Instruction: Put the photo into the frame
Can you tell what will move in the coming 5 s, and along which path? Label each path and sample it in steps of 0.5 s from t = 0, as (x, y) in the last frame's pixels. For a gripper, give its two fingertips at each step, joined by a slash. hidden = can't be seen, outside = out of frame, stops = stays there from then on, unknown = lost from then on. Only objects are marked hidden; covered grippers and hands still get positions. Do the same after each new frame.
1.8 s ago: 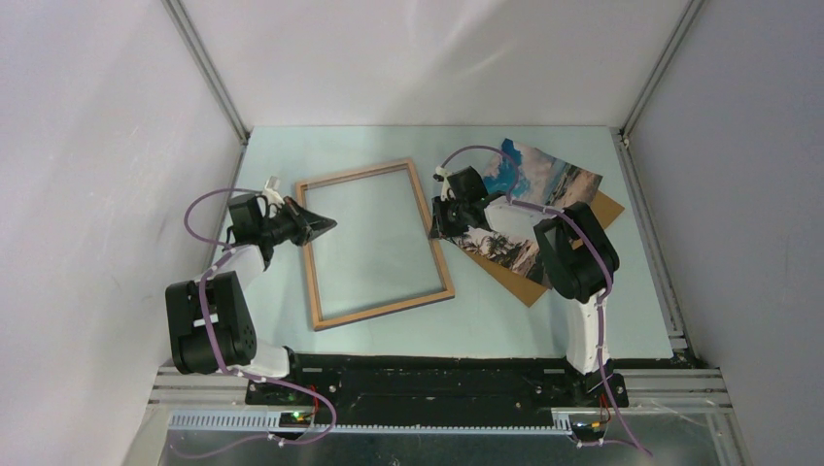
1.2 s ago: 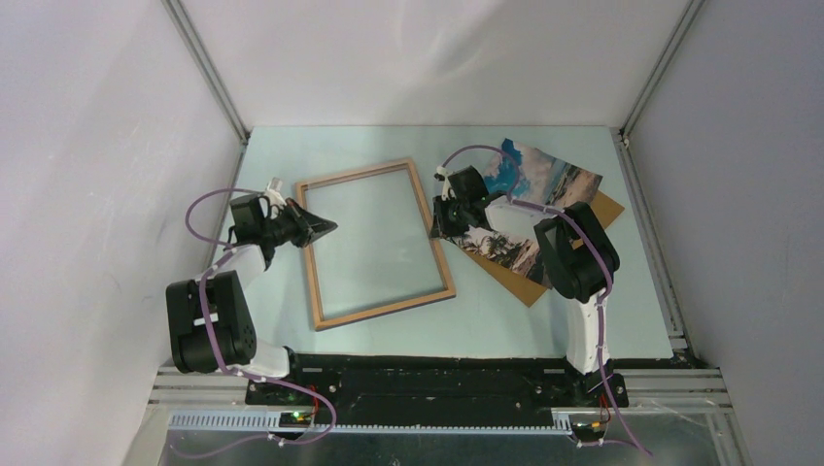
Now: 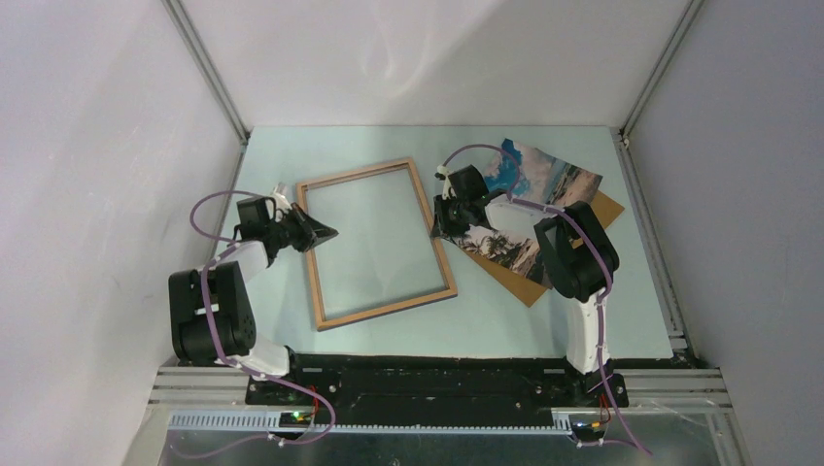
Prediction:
robot's right gripper: (433, 236)/(437, 235) (433, 235)/(437, 235) (432, 235)/(436, 235) (433, 238)/(437, 237) (432, 240)/(438, 239) (423, 239)/(440, 236) (412, 211)/(428, 205) (386, 220)/(400, 211) (364, 235)/(375, 223) stops

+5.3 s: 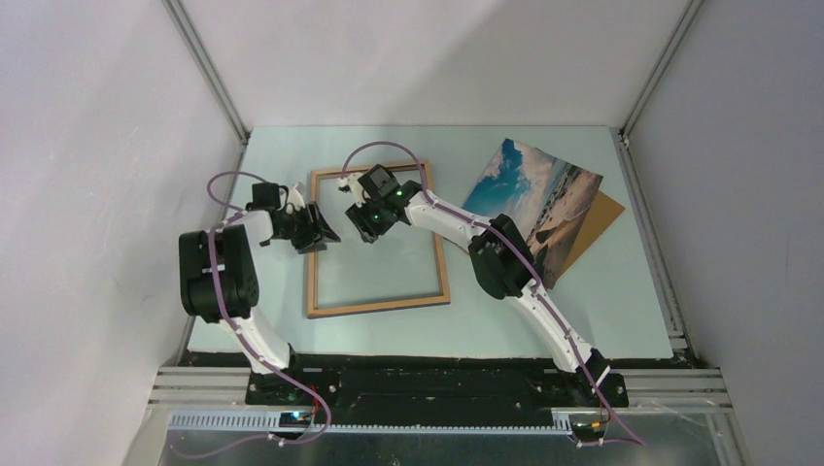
robot's left gripper: (327, 246)/(340, 239) (312, 240)/(329, 232) (301, 237)/(320, 231) (297, 235)/(322, 231) (296, 236)/(323, 232) (295, 237)/(323, 233) (309, 235)/(338, 235) (355, 198)/(382, 208) (417, 191)/(442, 200) (444, 189)/(469, 195) (451, 202)/(477, 201)
robot's right gripper: (366, 240)/(377, 229) (367, 239)/(378, 229) (366, 240)/(383, 226) (405, 226)/(427, 209) (437, 277)/(457, 261) (426, 287)/(443, 272) (425, 286)/(442, 271) (471, 230)/(496, 219) (535, 217)/(560, 220) (552, 226)/(575, 234) (555, 234)/(578, 244)

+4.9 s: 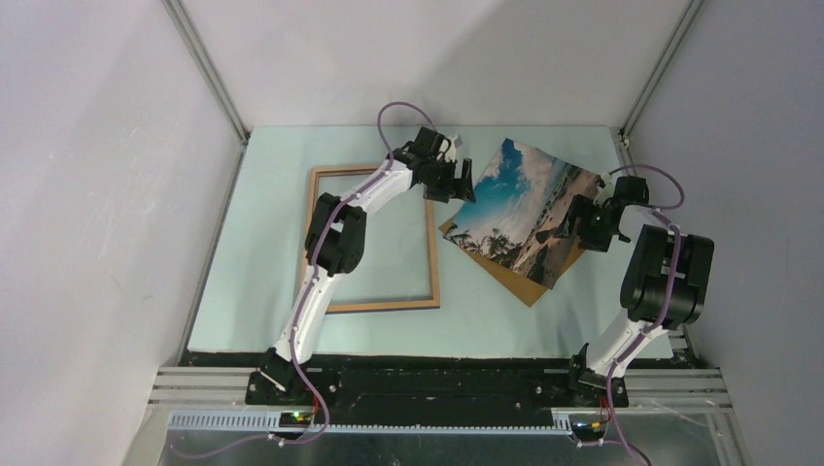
beach photo: (527, 210) (526, 210) (524, 209) (525, 211) (526, 211) (528, 211) (529, 210) (507, 190) (470, 164) (436, 167) (437, 204)
robot's left gripper: (450, 201)/(475, 201) (459, 201)/(483, 199) (466, 201)/(489, 199) (468, 205)/(489, 202) (468, 208)/(487, 204) (475, 206)/(490, 202) (486, 216)/(490, 215) (480, 208)/(480, 208) (446, 177)/(446, 177) (409, 178)/(409, 178) (444, 220)/(444, 220)
robot's right gripper: (555, 235)/(578, 245) (552, 229)/(574, 240) (545, 227)/(564, 238) (546, 228)/(564, 239) (550, 229)/(568, 241) (550, 230)/(569, 241) (550, 230)/(568, 241) (550, 218)/(572, 230) (511, 184)/(535, 187) (476, 148)/(491, 154) (481, 164)/(492, 177)

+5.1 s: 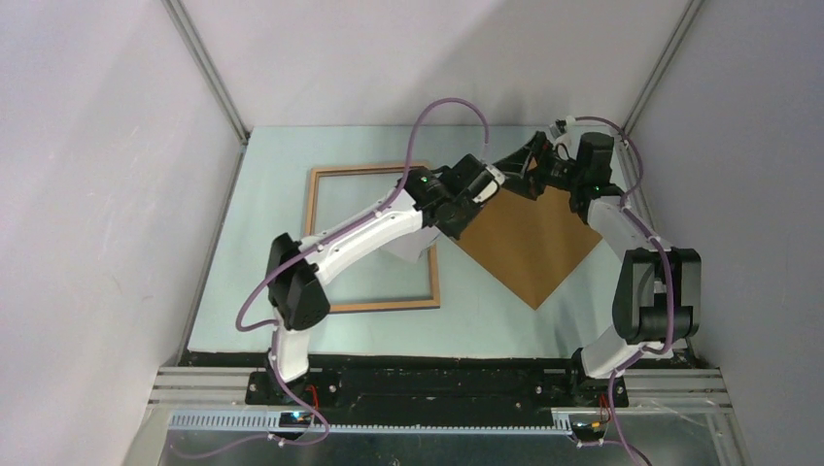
beach photo: (442, 210) (470, 212) (486, 215) (496, 222) (504, 222) (511, 223) (487, 224) (461, 226) (434, 229) (413, 230) (406, 229)
robot's left gripper: (453, 227)/(453, 227) (486, 228)/(486, 228) (497, 237)/(497, 237) (511, 251)/(514, 254) (512, 255)/(526, 269) (495, 259)/(519, 285) (424, 207)/(452, 226) (361, 198)/(393, 210) (343, 204)/(375, 216) stops
robot's right gripper: (490, 167)/(500, 182) (505, 176)/(518, 191) (515, 199)/(529, 211) (529, 217)/(538, 225) (542, 222)/(543, 223) (549, 225)/(549, 225) (535, 218)/(535, 218) (482, 202)/(482, 202) (457, 198)/(457, 198) (454, 212)/(454, 212) (443, 206)/(443, 206)

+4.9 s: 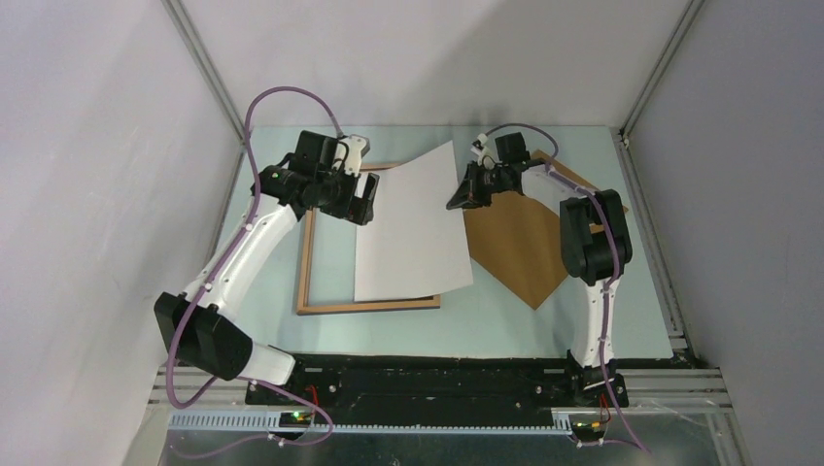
beach photo: (411, 229) (392, 228) (377, 226) (371, 229) stops
robot's right gripper: (448, 207)/(448, 207) (428, 207)/(428, 207) (415, 205)/(415, 205) (413, 215)/(413, 215) (411, 217)/(411, 217) stops

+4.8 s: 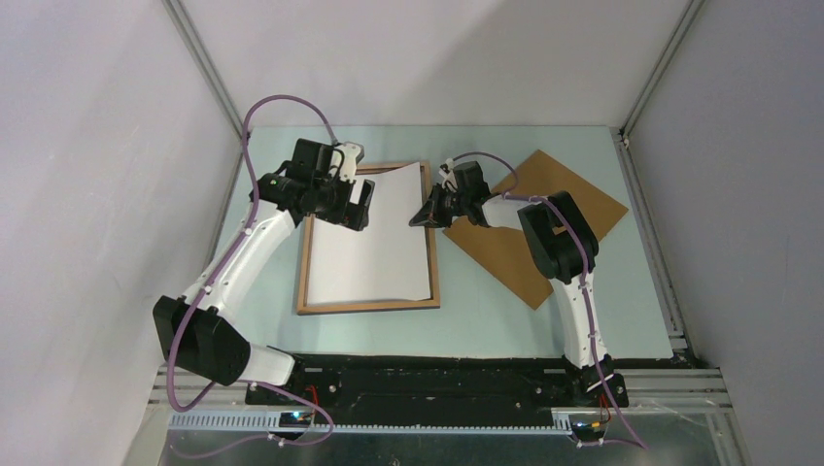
robot's left gripper: (331, 210)/(366, 221) (331, 210)/(365, 221) (331, 210)/(366, 221) (332, 210)/(366, 221) (331, 212)/(365, 223) (329, 209)/(364, 221) (333, 201)/(367, 215) (352, 191)/(383, 205) (371, 190)/(400, 202) (398, 170)/(427, 180) (435, 173)/(462, 177)
robot's right gripper: (411, 223)/(411, 223) (412, 223)/(412, 223) (409, 221)/(415, 224) (407, 218)/(417, 224) (410, 218)/(423, 223) (420, 207)/(436, 209) (452, 214)/(474, 207) (511, 203)/(544, 194) (559, 213)/(592, 218) (590, 223)/(616, 243) (593, 240)/(614, 263)

